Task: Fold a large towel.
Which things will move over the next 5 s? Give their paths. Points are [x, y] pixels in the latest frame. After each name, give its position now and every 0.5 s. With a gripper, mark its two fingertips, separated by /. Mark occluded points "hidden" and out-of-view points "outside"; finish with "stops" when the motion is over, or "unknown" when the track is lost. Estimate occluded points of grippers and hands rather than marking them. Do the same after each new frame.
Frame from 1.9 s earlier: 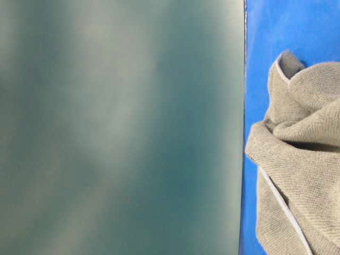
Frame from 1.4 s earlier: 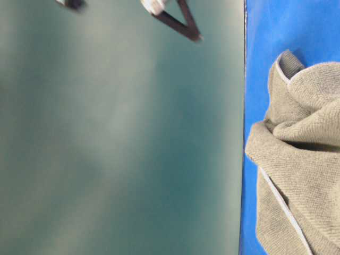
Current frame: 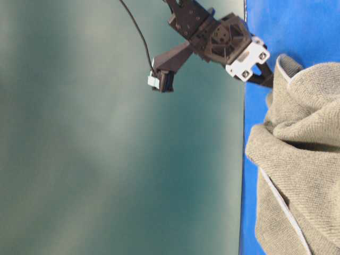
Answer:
grey-beige towel: [302, 160] [284, 157] [233, 146] [192, 140] [156, 135] [151, 131] [170, 128] [214, 127] [234, 126] [274, 126] [300, 126]
right gripper: [282, 88]/[283, 86] [202, 67]/[205, 64] [100, 14]/[103, 13] outside outside outside outside outside outside outside outside
left gripper: outside outside [96, 244]/[101, 247] outside outside outside outside [99, 234]/[103, 236] [125, 232]/[129, 235] outside outside

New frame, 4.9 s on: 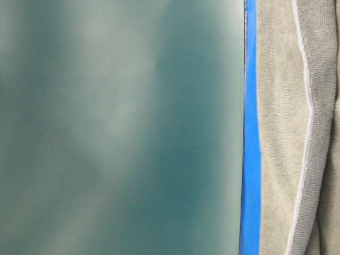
grey-beige towel: [300, 126] [300, 126] [300, 126] [300, 126] [289, 126] [266, 127] [226, 131] [199, 122] [199, 48] [175, 12] [256, 45]
right gripper: outside outside outside [269, 4]/[271, 1] outside outside outside [107, 48]/[109, 45] [97, 87]/[100, 85] [113, 39]/[117, 37] outside
left gripper: outside outside [233, 250]/[252, 250] [253, 245]/[271, 247] [247, 246]/[258, 249] [223, 252]/[226, 253] outside [101, 198]/[105, 201] [50, 3]/[55, 5] outside outside

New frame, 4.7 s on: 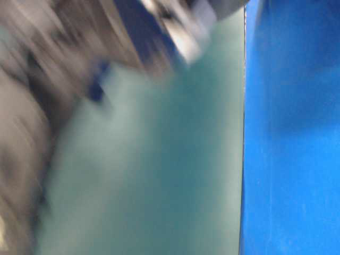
grey-beige towel: [226, 3] [274, 70] [290, 90] [296, 96] [296, 97] [296, 97] [297, 97] [290, 99] [274, 104] [266, 106] [278, 104]
right gripper: outside [195, 127]/[198, 125] [195, 128]/[200, 125] [159, 108]/[165, 105] [137, 28]/[143, 26] [201, 30]/[208, 27] [250, 41]/[256, 38] [237, 43]/[240, 40] [199, 51]/[202, 48] [181, 41]/[184, 38] [205, 7]/[209, 4]
left gripper: outside [339, 162]/[339, 167] [337, 164]/[339, 172] [224, 173]/[246, 186] [146, 174]/[155, 187] [202, 156]/[208, 169] [249, 142]/[253, 152] [234, 145]/[237, 148] [198, 156]/[201, 160] [196, 176]/[199, 180] [257, 209]/[262, 214]

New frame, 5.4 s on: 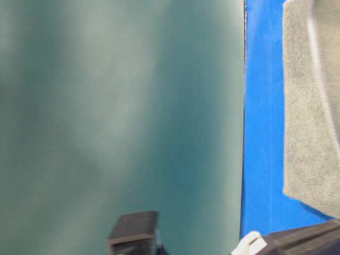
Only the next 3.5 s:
left gripper: [339, 217]/[339, 222] [339, 228]/[339, 235] [339, 236]/[339, 244] outside outside outside outside outside

